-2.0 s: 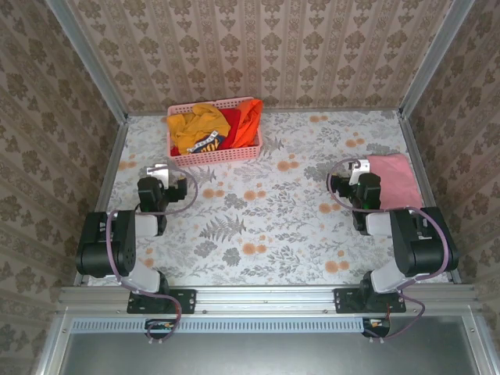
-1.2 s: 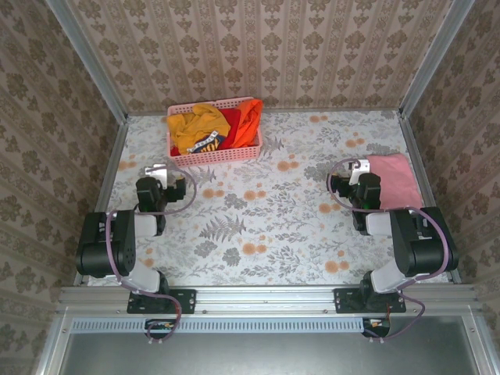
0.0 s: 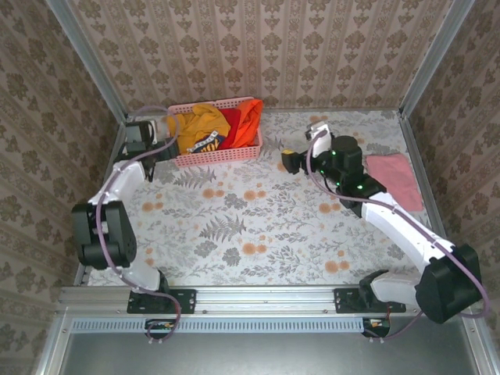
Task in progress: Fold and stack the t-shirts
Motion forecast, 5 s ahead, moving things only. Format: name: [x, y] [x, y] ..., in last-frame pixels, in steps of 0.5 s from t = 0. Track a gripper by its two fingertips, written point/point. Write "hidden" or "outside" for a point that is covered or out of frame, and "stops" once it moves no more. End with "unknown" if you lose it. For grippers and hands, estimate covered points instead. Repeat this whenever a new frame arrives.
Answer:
yellow printed t-shirt: [198, 128] [198, 128] [181, 129] [164, 130] [164, 130] [164, 130] [168, 128] [187, 117] [207, 145] [226, 182] [230, 190]
pink plastic basket: [215, 131] [215, 131] [197, 132] [179, 133] stops
red t-shirt: [210, 132] [210, 132] [193, 133] [175, 134] stops
bright orange t-shirt: [247, 123] [247, 123] [230, 124] [212, 125] stops
robot's left gripper: [147, 150]/[172, 145] [164, 155]/[176, 151] [159, 155]/[162, 154] [131, 156]/[138, 154] [124, 135]/[151, 127] [165, 138]/[183, 130] [176, 129]/[176, 129] [174, 87]/[174, 87] [206, 100]/[207, 100] [187, 150]/[212, 141] [173, 180]/[195, 166]
robot's right gripper: [286, 150]/[312, 137] [250, 157]/[272, 138] [244, 161]/[265, 140] [240, 171]/[259, 150] [239, 170]/[259, 150] [237, 170]/[257, 151] [238, 167]/[259, 148] [237, 163]/[258, 145] [251, 163]/[275, 149] [257, 161]/[283, 153] [249, 188]/[266, 184]

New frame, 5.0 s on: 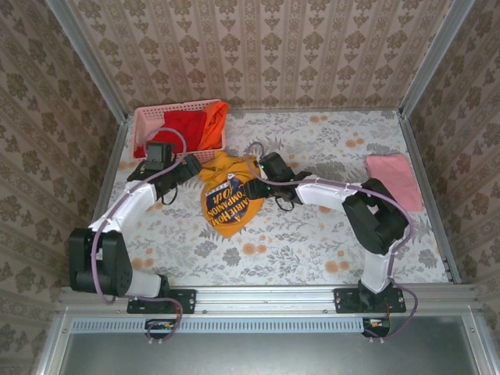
yellow printed t-shirt: [230, 190] [250, 188] [286, 194] [286, 194] [286, 194] [288, 193] [290, 193] [290, 193] [290, 193] [290, 186] [285, 171]
pink plastic basket: [179, 133] [179, 133] [176, 131] [162, 130] [159, 128] stops
red t-shirt: [175, 134] [175, 134] [172, 133] [159, 129] [154, 127] stops
bright orange t-shirt: [212, 125] [212, 125] [209, 123] [196, 124] stops
robot's left gripper: [173, 180]/[195, 166] [191, 158]/[212, 147] [234, 141]/[255, 136] [218, 141]/[239, 134] [212, 142]/[233, 134] [231, 151]/[254, 149] [235, 176]/[255, 183] [241, 184]/[253, 190] [248, 188]/[250, 189] [243, 171]/[243, 172] [221, 139]/[221, 139]
robot's right gripper: [249, 189]/[265, 185] [283, 178]/[283, 178] [319, 185]/[319, 185] [318, 187]/[319, 187] [315, 183]/[316, 183] [315, 171]/[331, 175] [324, 199]/[340, 207] [305, 218]/[320, 222] [306, 225]/[311, 226] [314, 207]/[314, 207] [329, 153]/[329, 153]

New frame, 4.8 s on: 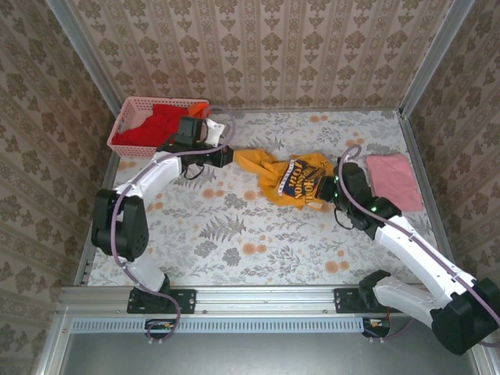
yellow printed t-shirt: [289, 178] [278, 159] [272, 167] [267, 175] [266, 178] [267, 179] [268, 180] [268, 180] [270, 178] [276, 173] [280, 171]
robot's left gripper: [234, 155]/[234, 155] [197, 111]/[197, 111] [176, 106]/[177, 106] [187, 122]/[187, 122] [184, 135]/[207, 130] [206, 203]/[224, 215] [214, 222]/[219, 241] [221, 227]/[223, 235] [218, 209]/[218, 209] [207, 183]/[207, 183] [199, 176]/[199, 176]
robot's right gripper: [323, 182]/[323, 182] [338, 121]/[338, 121] [336, 111]/[337, 111] [336, 129]/[336, 129] [325, 143]/[343, 148] [329, 189]/[346, 196] [325, 189]/[341, 196] [325, 189]/[341, 196] [338, 192]/[349, 200] [328, 183]/[337, 189] [340, 170]/[340, 171]

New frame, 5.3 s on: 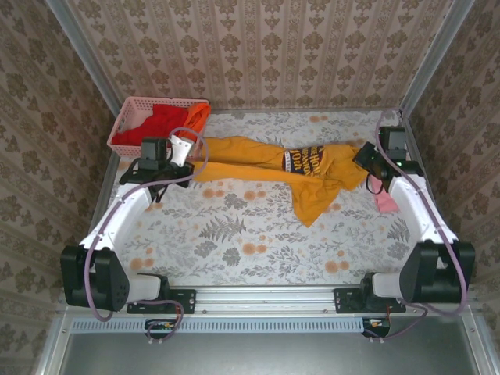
yellow printed t-shirt: [283, 170] [284, 190] [272, 191] [269, 167] [267, 128] [287, 164] [212, 162] [202, 162] [202, 163] [207, 166] [225, 172]
robot's left gripper: [191, 167]/[191, 167] [187, 173]/[187, 173] [186, 177]/[186, 177] [175, 120]/[176, 120] [136, 70]/[137, 70] [147, 72]/[147, 73] [158, 98]/[159, 98] [161, 112]/[161, 112] [161, 117]/[162, 117] [162, 126]/[162, 126] [172, 134]/[172, 134]
robot's right gripper: [363, 156]/[363, 156] [372, 189]/[372, 189] [332, 231]/[332, 231] [357, 138]/[357, 138] [406, 91]/[406, 91] [395, 78]/[395, 78] [372, 109]/[372, 109] [310, 158]/[324, 160] [270, 172]/[283, 173] [272, 171]/[272, 171] [317, 175]/[317, 175]

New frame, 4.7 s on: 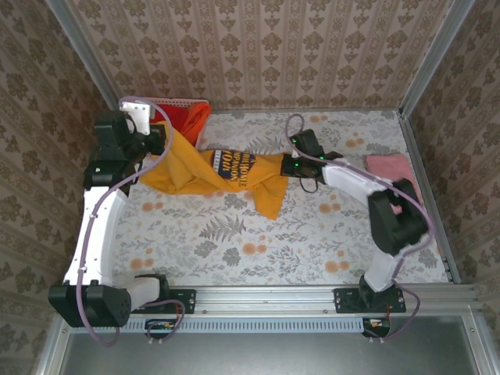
yellow printed t-shirt: [209, 168] [235, 175] [261, 183] [266, 185] [266, 185] [266, 184] [269, 174] [289, 144] [286, 139] [273, 108] [285, 100]
robot's left gripper: [161, 126]/[162, 126] [179, 134]/[179, 134] [183, 120]/[184, 120] [182, 124]/[182, 124] [182, 125]/[182, 125] [182, 129]/[183, 129] [165, 105]/[165, 105] [138, 61]/[139, 61] [150, 59]/[150, 59] [166, 52]/[166, 52] [166, 57]/[166, 57]
robot's right gripper: [285, 167]/[285, 167] [332, 165]/[332, 165] [315, 140]/[327, 143] [306, 193]/[318, 198] [301, 200]/[309, 205] [302, 198]/[302, 198] [339, 128]/[339, 128] [412, 62]/[412, 62] [426, 38]/[427, 38] [375, 9]/[375, 9] [398, 25]/[398, 25]

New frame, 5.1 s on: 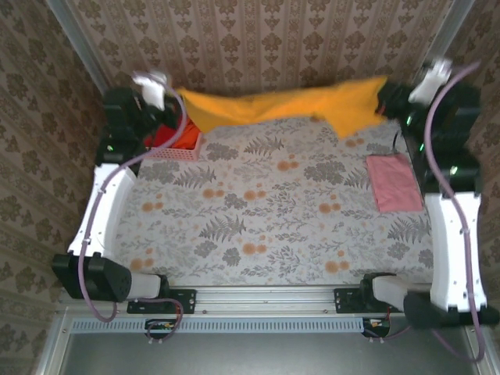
yellow printed t-shirt: [291, 105] [293, 173] [293, 175] [290, 179] [290, 179] [290, 179] [287, 180] [284, 181] stops
robot's left gripper: [182, 93]/[182, 93] [211, 189]/[211, 189] [211, 192]/[212, 192] [197, 179]/[215, 193] [205, 152]/[225, 152] [200, 141]/[220, 137] [220, 132]/[240, 131] [217, 153]/[236, 150] [208, 155]/[229, 150] [199, 146]/[225, 142] [179, 205]/[196, 185]
robot's right gripper: [386, 80]/[386, 80] [356, 215]/[356, 216] [362, 227]/[362, 228] [356, 201]/[376, 213] [320, 173]/[339, 180] [315, 170]/[334, 177] [321, 167]/[335, 174] [318, 177]/[331, 184] [317, 186]/[331, 194] [334, 174]/[357, 187] [348, 185]/[373, 200]

